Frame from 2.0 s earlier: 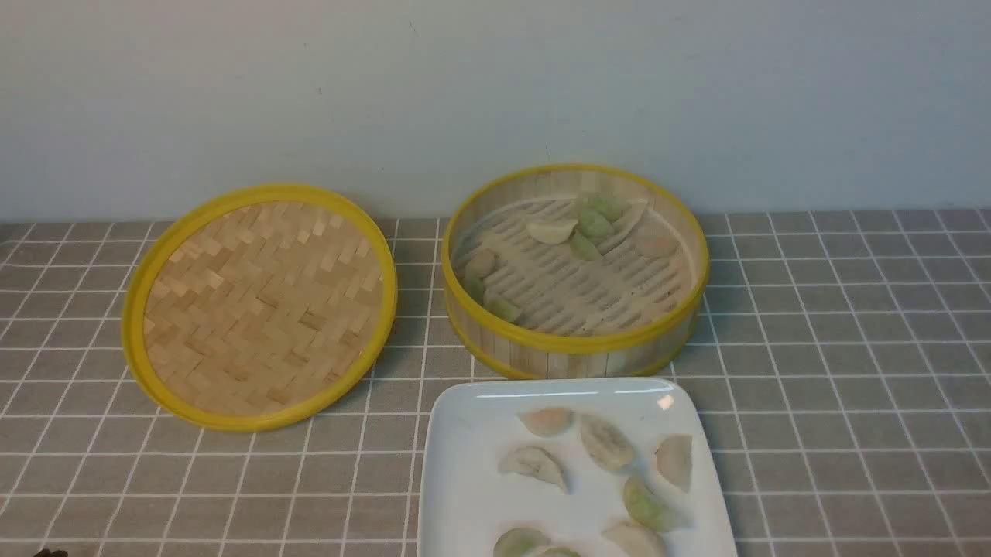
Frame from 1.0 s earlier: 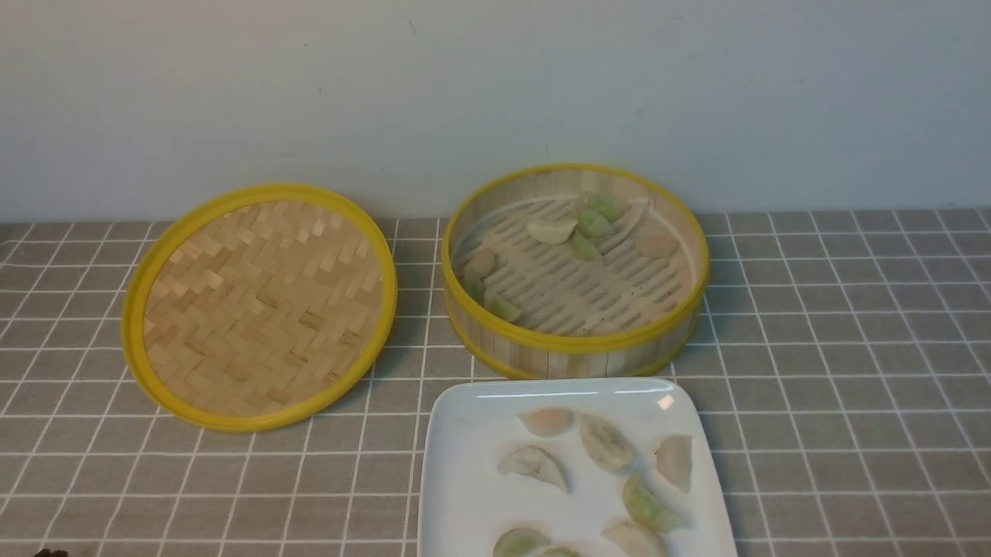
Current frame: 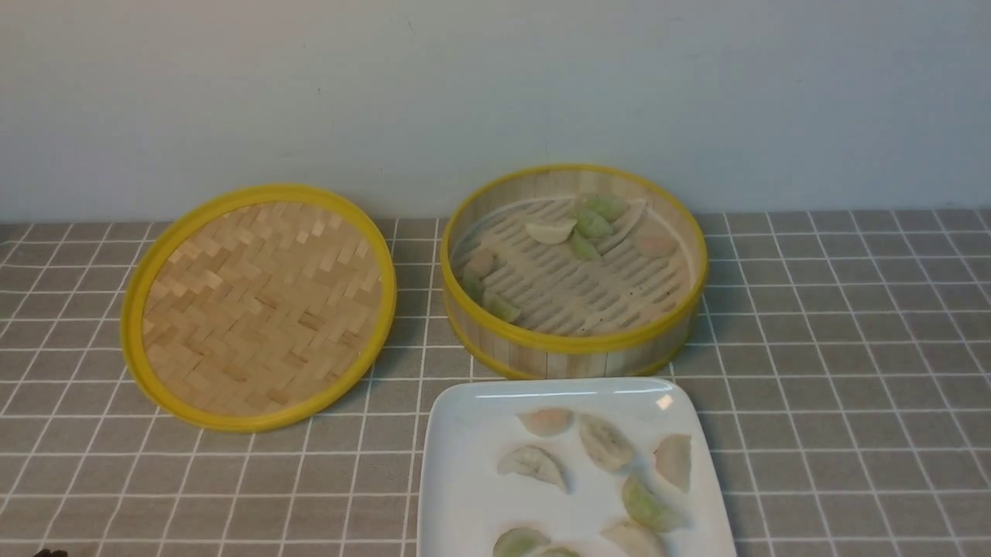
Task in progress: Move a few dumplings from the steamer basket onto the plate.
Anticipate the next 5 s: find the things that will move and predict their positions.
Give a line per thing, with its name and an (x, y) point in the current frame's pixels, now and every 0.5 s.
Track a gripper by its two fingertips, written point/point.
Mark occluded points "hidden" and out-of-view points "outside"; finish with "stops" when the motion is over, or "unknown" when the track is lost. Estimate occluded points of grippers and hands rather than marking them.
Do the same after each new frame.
pale pink dumpling: (657, 241) (657, 241) (657, 241) (657, 241) (657, 241) (657, 241) (655, 254) (655, 253) hidden hidden (556, 534)
robot's right gripper: outside (892, 213)/(892, 213) (688, 175)/(691, 174) (646, 225)/(689, 209) (639, 257)/(681, 241) (651, 250)/(669, 244) (672, 200)/(673, 200) (661, 267)/(705, 248) (666, 277)/(682, 271) (658, 272)/(678, 268) (591, 505)/(633, 474)

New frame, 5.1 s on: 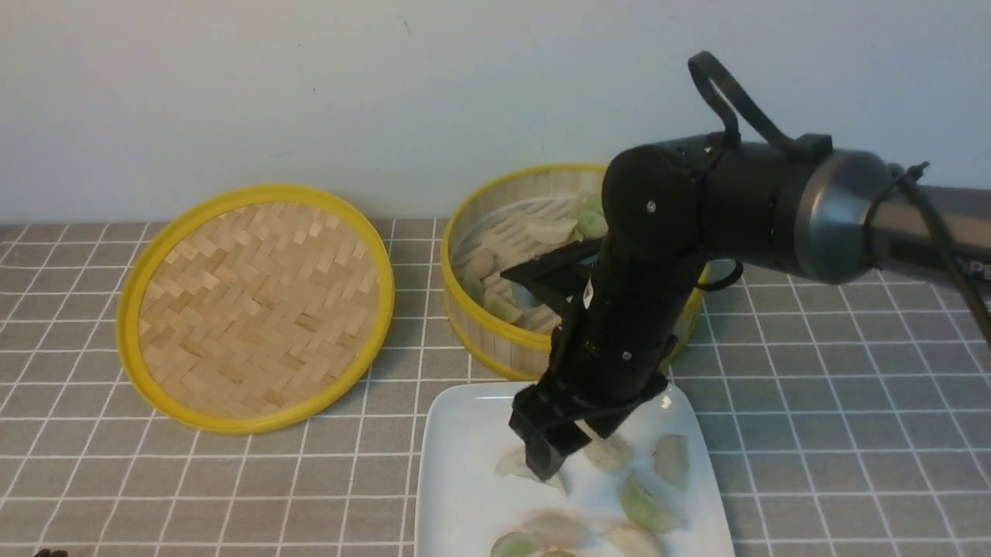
green dumpling: hidden hidden (584, 246) (591, 222) (602, 186) hidden (588, 515) stops
robot's right gripper: (584, 486)/(634, 449) (593, 214)/(641, 196) (585, 266)/(626, 250) (600, 255)/(614, 250) (639, 298)/(656, 291) (601, 496)/(640, 471) (671, 326)/(679, 321) outside outside outside outside

